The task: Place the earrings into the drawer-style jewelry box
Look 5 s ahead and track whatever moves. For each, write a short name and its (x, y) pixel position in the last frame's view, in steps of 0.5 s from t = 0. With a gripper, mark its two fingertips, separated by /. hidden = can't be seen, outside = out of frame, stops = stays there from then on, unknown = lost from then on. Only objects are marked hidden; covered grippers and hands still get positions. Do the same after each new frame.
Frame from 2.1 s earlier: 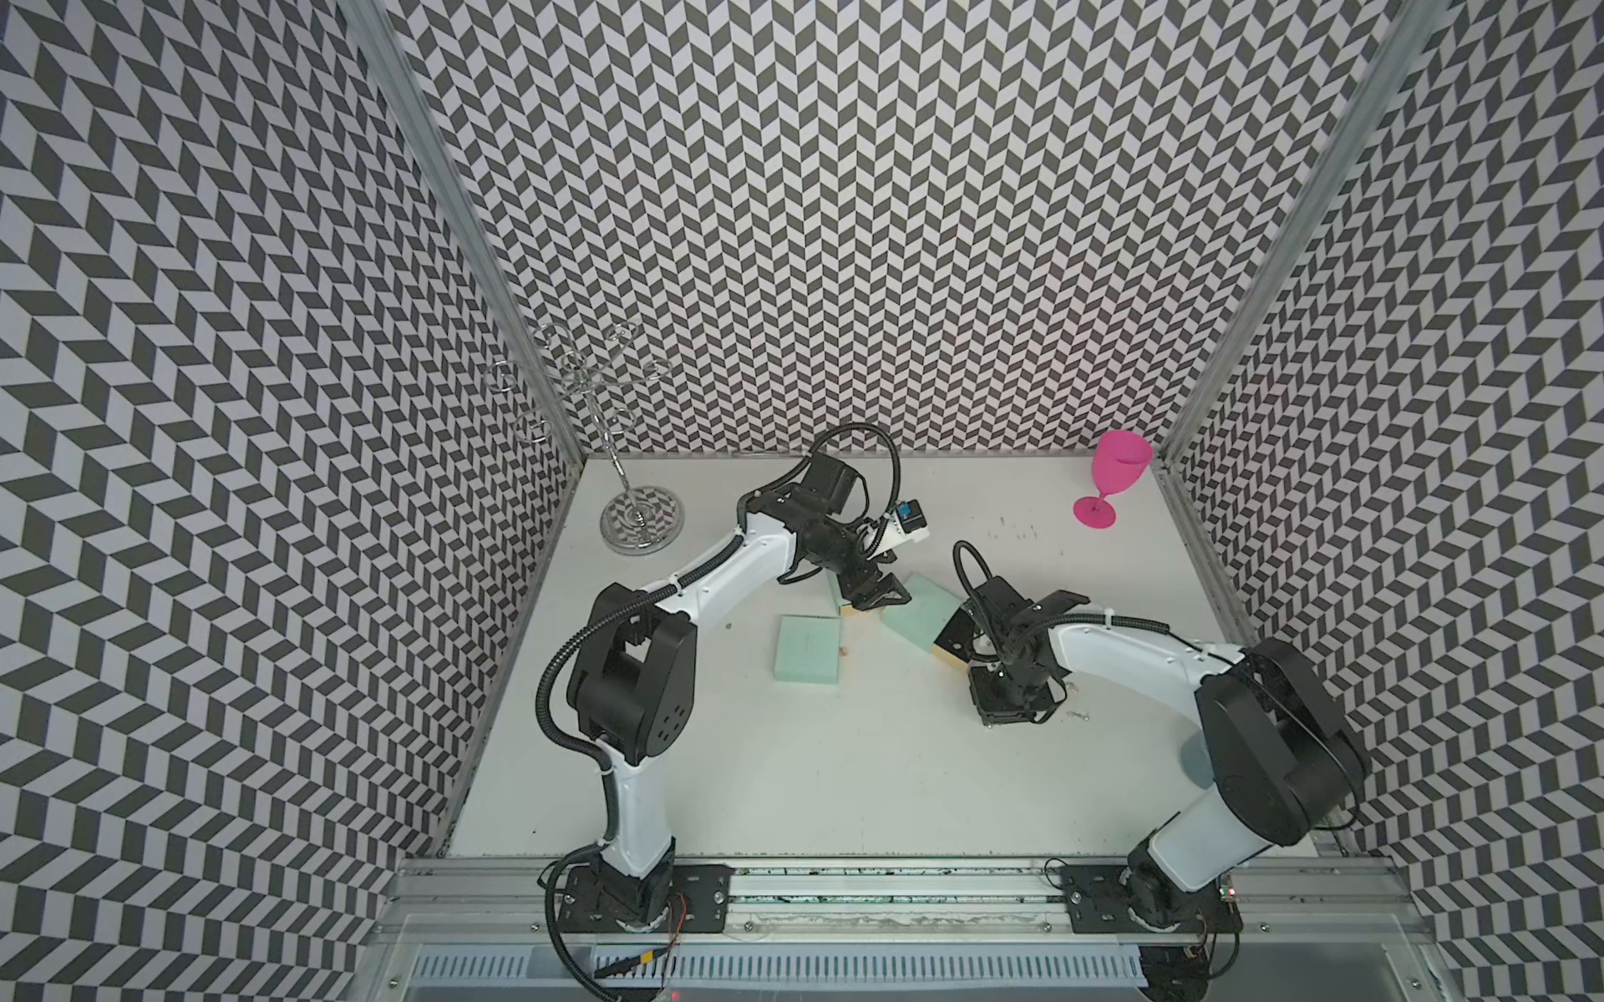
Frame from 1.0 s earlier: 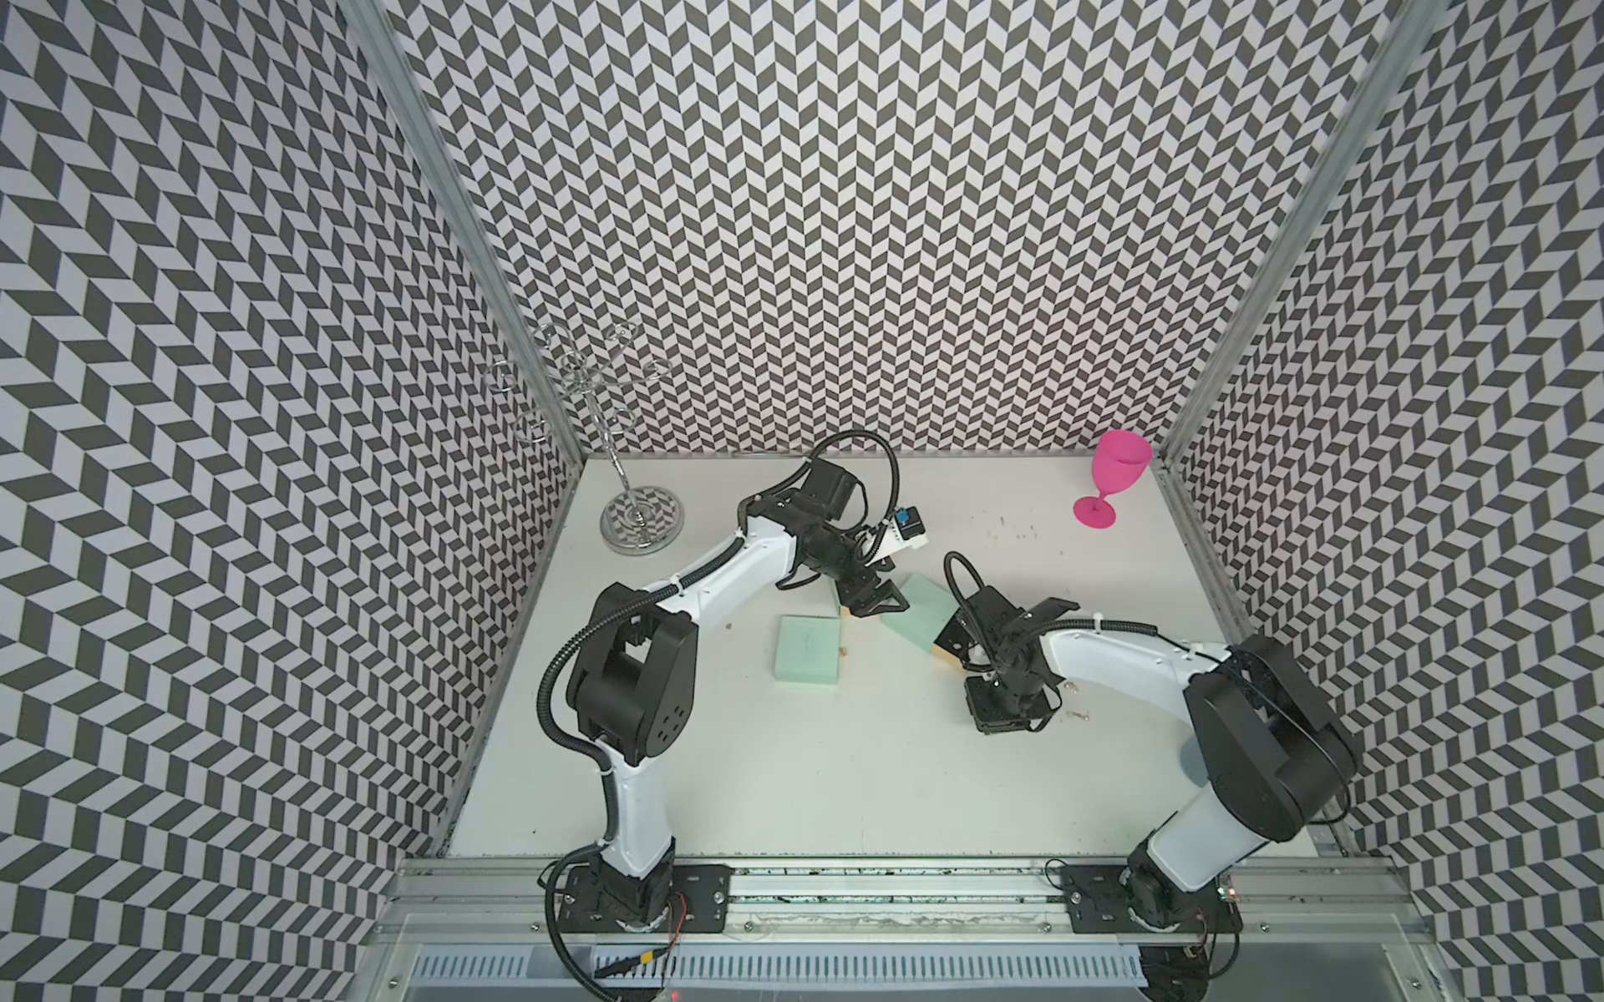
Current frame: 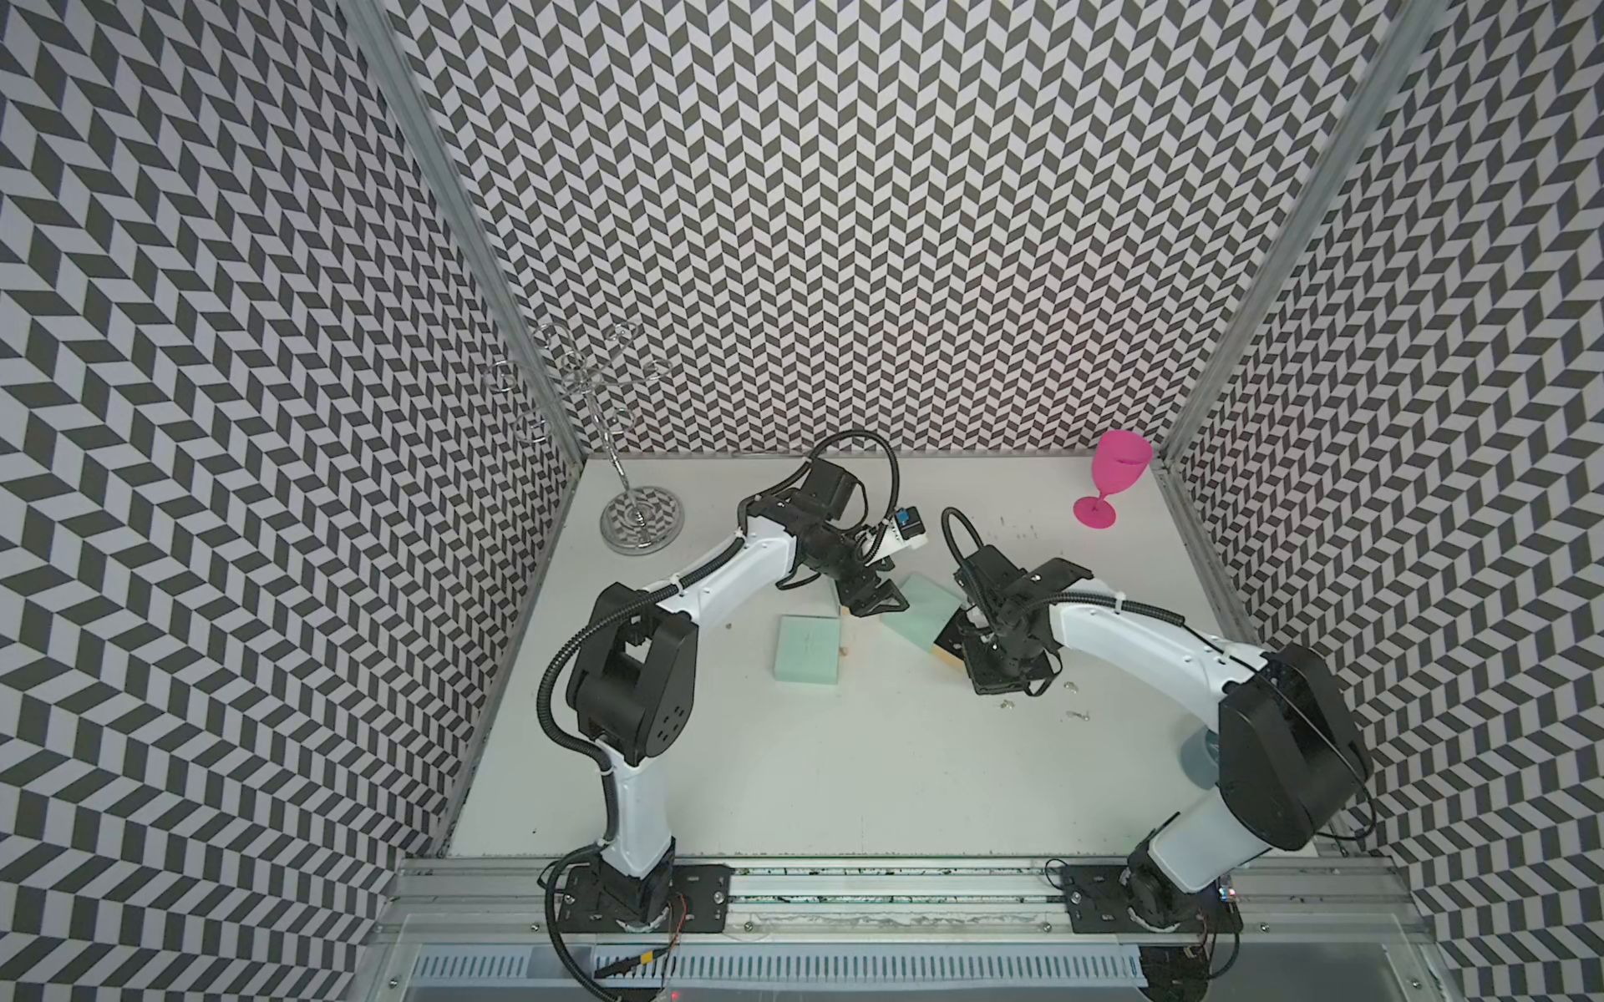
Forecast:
right gripper: (987, 676)/(993, 676) (982, 652)/(987, 652) (977, 628)/(982, 628) (973, 619)/(978, 619) stops

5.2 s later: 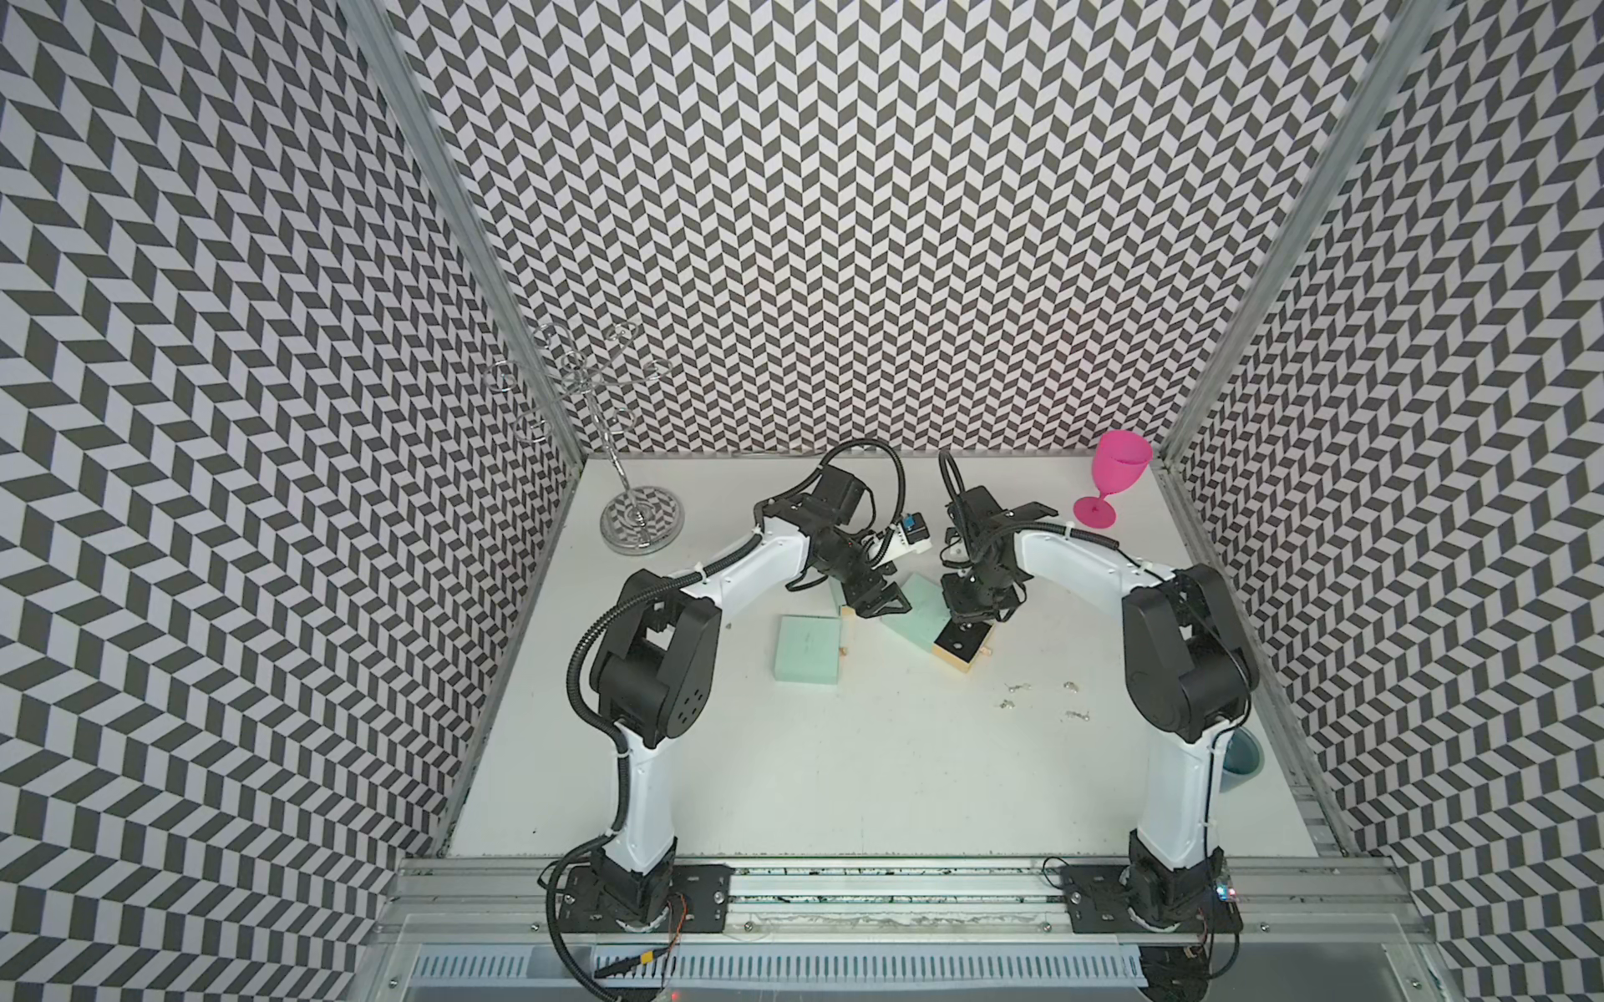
mint drawer-style jewelry box: (935, 621) (935, 621) (935, 621) (935, 621) (934, 626) (932, 627) (933, 628) (939, 625) (960, 617) (980, 609) (991, 602)
left gripper: (905, 611)/(912, 606) (896, 588)/(905, 582) (887, 566)/(899, 558) (895, 586)/(907, 579) (893, 597)/(906, 590) (898, 602)/(911, 595) (901, 592)/(913, 584) (890, 532)/(900, 525) (865, 526)/(874, 519) (840, 520)/(848, 512) (826, 519)/(834, 511)
right gripper: (960, 616)/(972, 619) (974, 638)/(982, 644) (987, 659)/(991, 669) (987, 661)/(990, 671) (980, 659)/(982, 669) (968, 651)/(970, 661) (958, 643)/(961, 653) (951, 619)/(957, 629) (946, 609)/(953, 617) stops

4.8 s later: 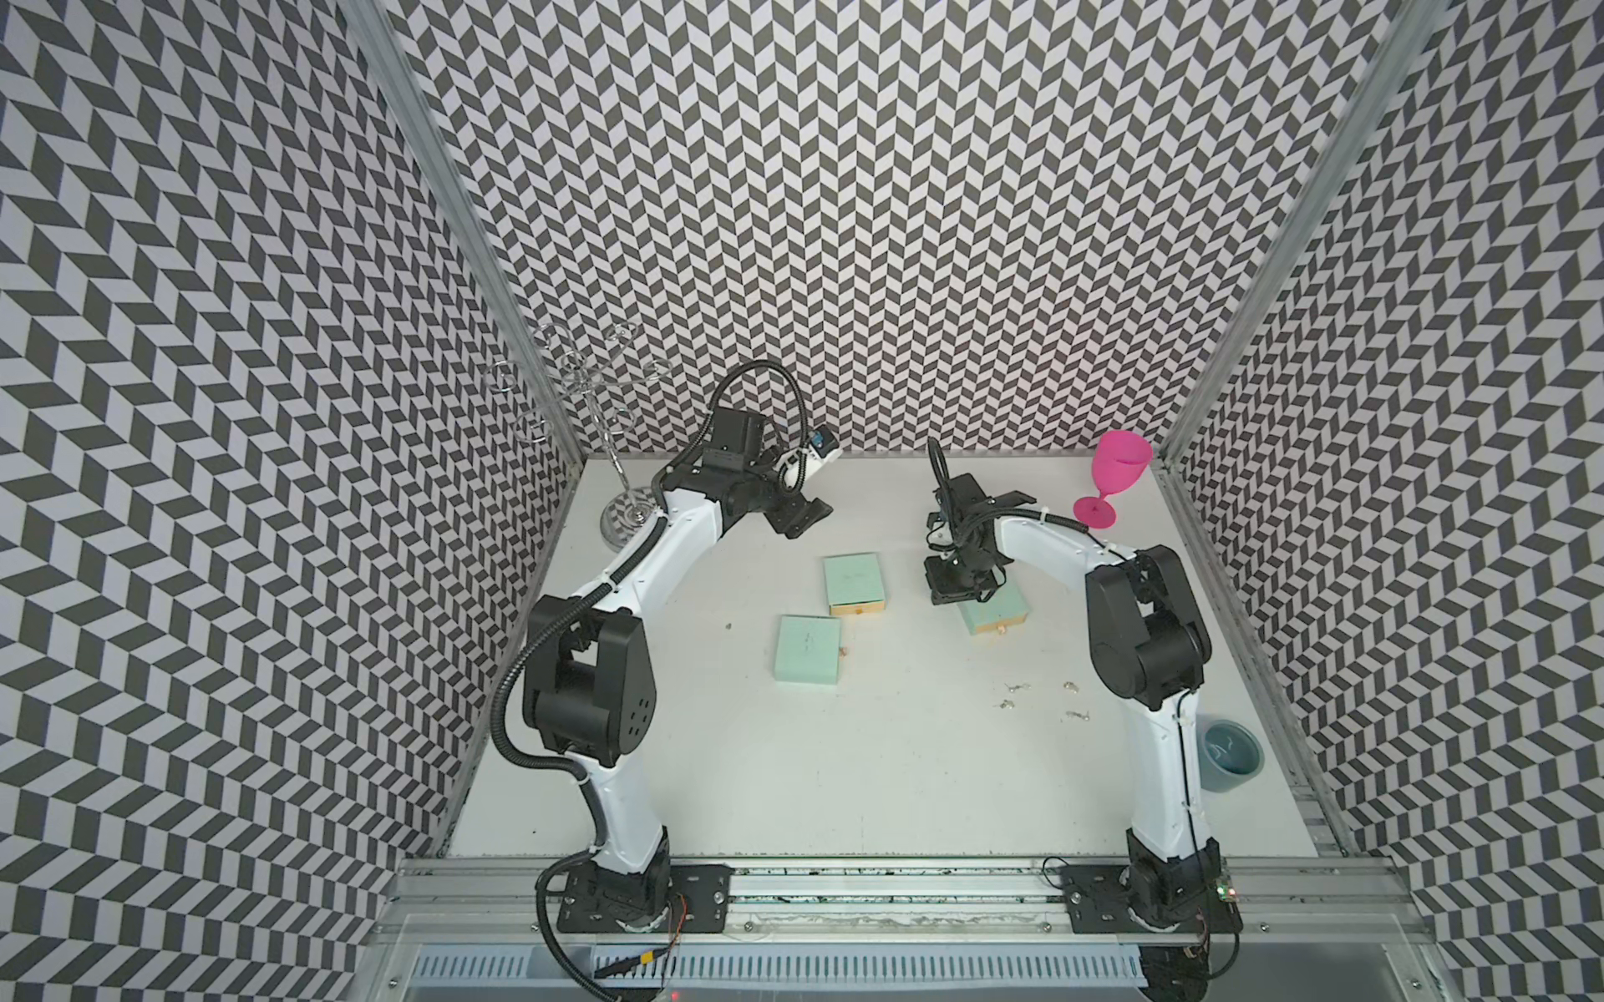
mint drawer-style jewelry box: (993, 604) (988, 600) (986, 592) (993, 573) (994, 567) stops
mint drawer-style jewelry box: (855, 584) (855, 584) (855, 584) (855, 584) (858, 588) (874, 609) (890, 628) stops
left gripper: (825, 516)/(832, 509) (827, 523)/(836, 515) (830, 529)/(840, 521) (828, 538)/(838, 531) (832, 561)/(842, 554) (843, 588)/(855, 581) (857, 604)/(870, 597) (870, 613)/(882, 608) stops
right gripper: (937, 594)/(947, 599) (964, 616)/(974, 621) (983, 626)/(993, 631) (975, 593)/(985, 598) (975, 599)/(984, 604) (960, 636)/(966, 643) (951, 659)/(957, 668) (943, 673)/(951, 683) (932, 666)/(941, 676) (924, 661)/(934, 671) (921, 657)/(931, 667)

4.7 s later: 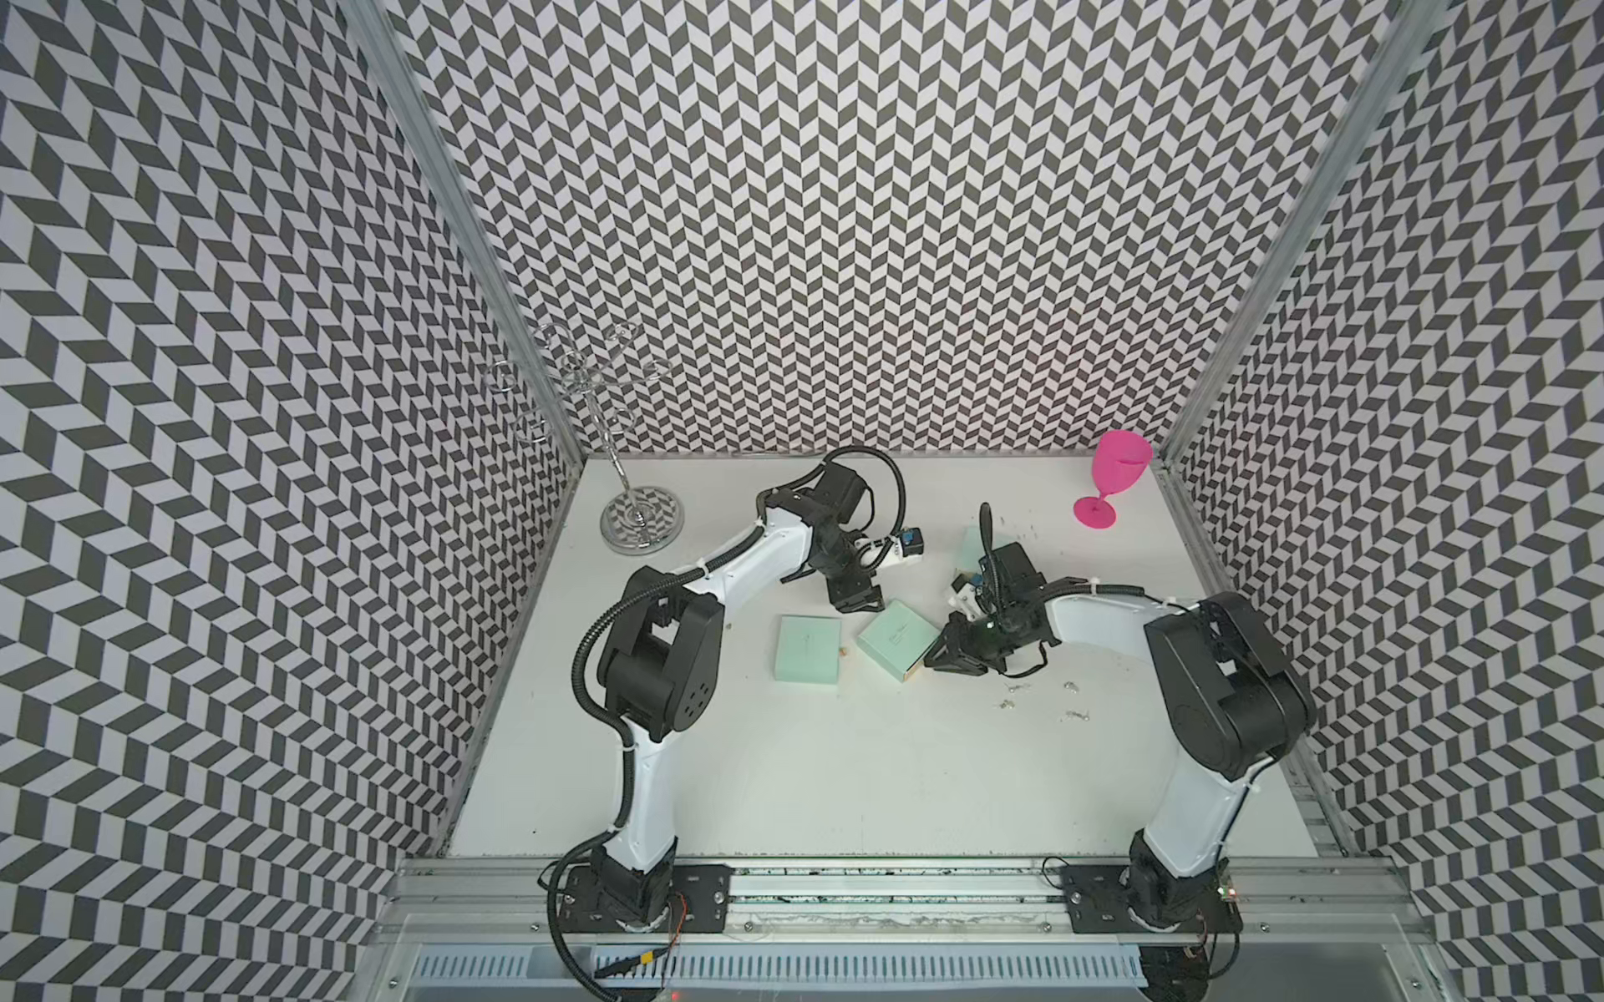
left gripper: (870, 609)/(882, 604) (875, 619)/(887, 614) (880, 640)/(892, 635) stops

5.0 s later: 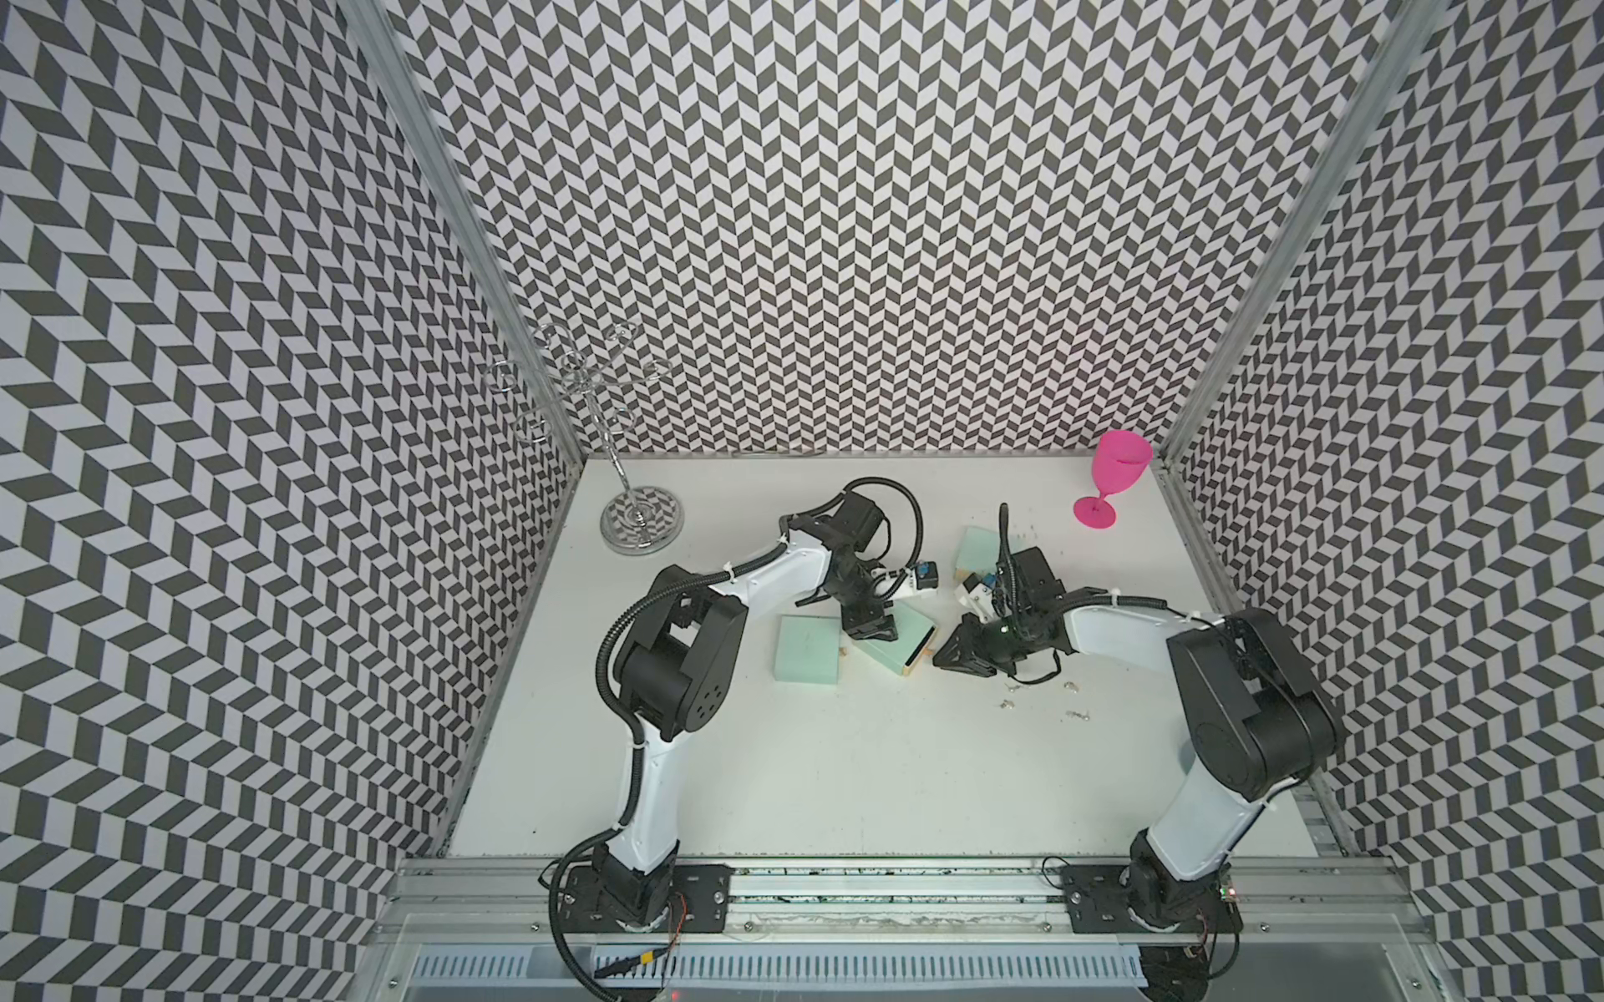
left gripper: (887, 641)/(897, 636) (887, 641)/(897, 636) (887, 641)/(897, 636) (887, 641)/(897, 636) (892, 644)/(902, 636) (892, 644)/(902, 636) (892, 644)/(902, 636) (892, 644)/(902, 637) (892, 644)/(902, 638) (893, 639)/(903, 634) (902, 606)/(912, 601)
right gripper: (932, 659)/(940, 669) (927, 656)/(935, 664) (924, 655)/(930, 661) (922, 654)/(927, 659) (935, 654)/(940, 659) (947, 664)/(952, 669) (961, 673)/(966, 678) (965, 672)/(971, 678) (968, 670)/(974, 677) (975, 668)/(983, 675) (1015, 659)/(1023, 666)

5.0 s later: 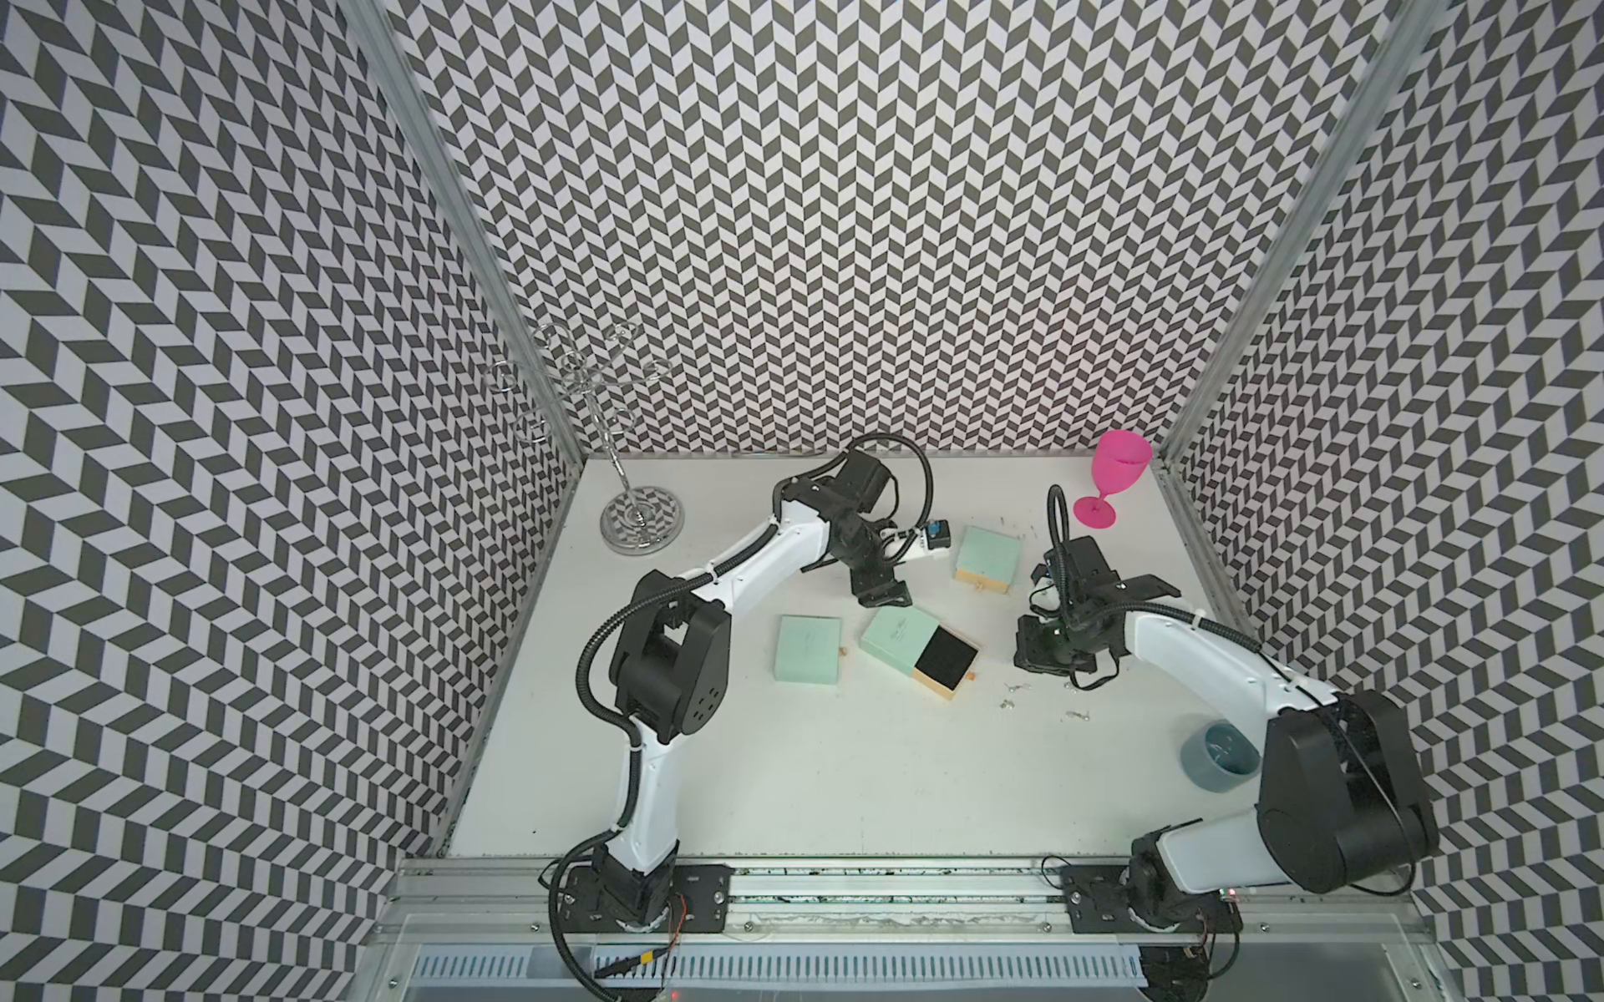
small silver earring: (1018, 686) (1018, 686) hidden hidden hidden hidden hidden hidden hidden hidden (950, 651)
right gripper: (1015, 659)/(1023, 666) (1023, 674)/(1033, 679) (1015, 678)/(1025, 683) (1010, 681)/(1020, 684) (1010, 683)/(1020, 686) (1011, 686)/(1019, 689) (1010, 677)/(1015, 679) (1001, 649)/(1006, 651) (993, 621)/(998, 623) (965, 628)/(971, 631) (951, 633)/(961, 636)

